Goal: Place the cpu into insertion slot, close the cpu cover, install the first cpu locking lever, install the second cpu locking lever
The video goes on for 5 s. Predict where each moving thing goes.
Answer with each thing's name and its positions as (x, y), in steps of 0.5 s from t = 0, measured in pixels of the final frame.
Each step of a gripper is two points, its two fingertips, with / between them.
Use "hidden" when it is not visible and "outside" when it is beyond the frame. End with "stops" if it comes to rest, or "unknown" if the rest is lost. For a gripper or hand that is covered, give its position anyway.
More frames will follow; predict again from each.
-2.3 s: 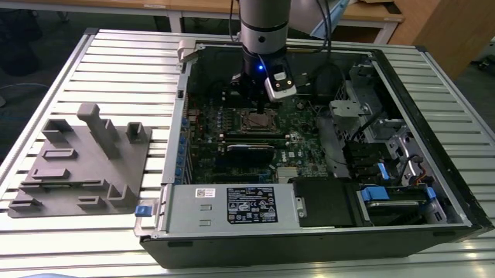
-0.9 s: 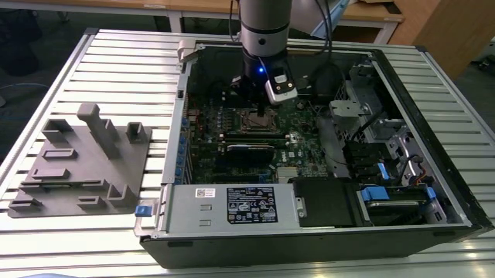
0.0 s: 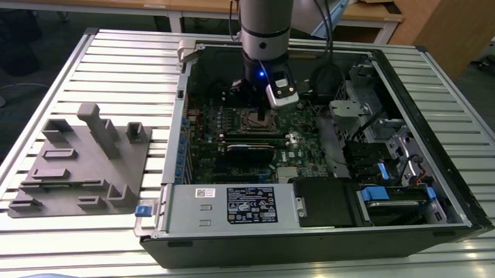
gripper: (262, 118)/(262, 117) (263, 118)/(262, 118) (263, 118)/(263, 118) (263, 121)/(263, 121) (263, 122)/(263, 122) (263, 122)/(263, 122) (263, 123)/(262, 123) (258, 124)/(258, 124) (255, 125)/(255, 125) stops

